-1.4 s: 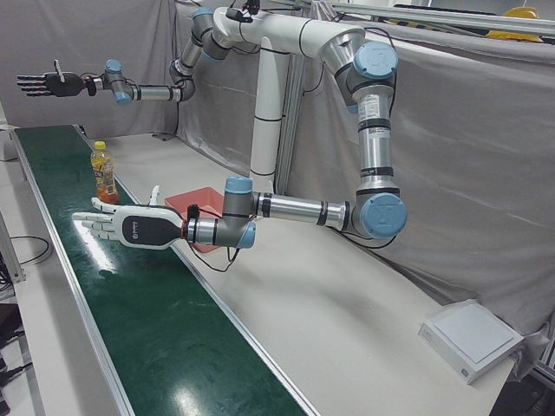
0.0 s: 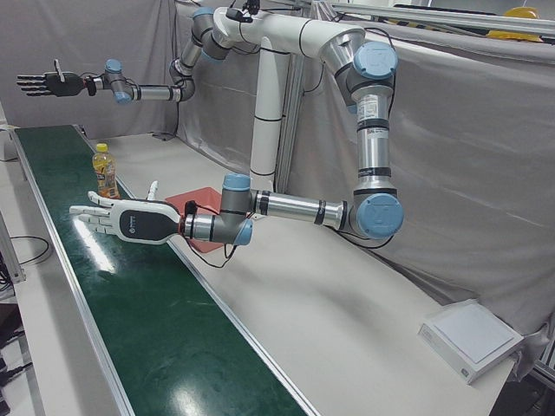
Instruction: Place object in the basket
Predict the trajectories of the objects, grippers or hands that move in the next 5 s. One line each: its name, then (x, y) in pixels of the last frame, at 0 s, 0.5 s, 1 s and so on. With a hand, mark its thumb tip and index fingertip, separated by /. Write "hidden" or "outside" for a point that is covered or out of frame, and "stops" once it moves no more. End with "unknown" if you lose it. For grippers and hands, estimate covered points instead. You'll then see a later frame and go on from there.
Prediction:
yellow-capped drink bottle: (106, 178) (107, 179) (108, 180) (108, 181) (109, 182) (109, 183) (110, 184) (111, 185) (112, 186) (114, 185) (117, 180)
right robot hand (white): (155, 182)/(89, 193) (154, 177)/(90, 187) (152, 173)/(90, 183) (150, 172)/(89, 181) (147, 171)/(88, 180) (144, 170)/(87, 179) (141, 167)/(83, 176) (139, 165)/(81, 174) (139, 165)/(84, 174) (136, 164)/(88, 172) (129, 163)/(97, 168)

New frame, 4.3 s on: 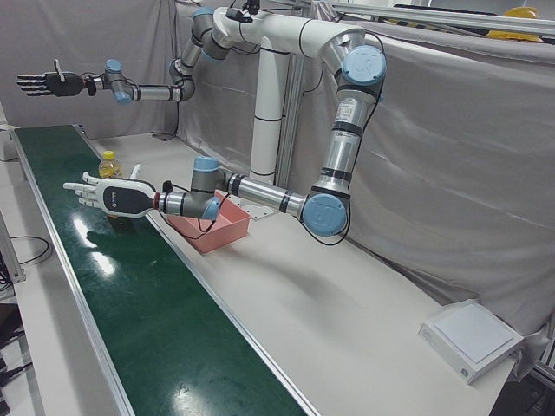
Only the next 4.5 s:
yellow-capped drink bottle: (113, 187) (115, 182) (128, 176) (143, 170) (156, 168) (167, 173) (177, 177) (196, 193) (225, 224) (225, 224)
right robot hand (white): (139, 165)/(85, 173) (130, 164)/(93, 169) (138, 160)/(107, 164) (152, 155)/(122, 159) (164, 153)/(135, 158) (173, 155)/(143, 161) (183, 157)/(152, 165) (191, 156)/(155, 167) (198, 151)/(151, 166) (202, 154)/(154, 164)

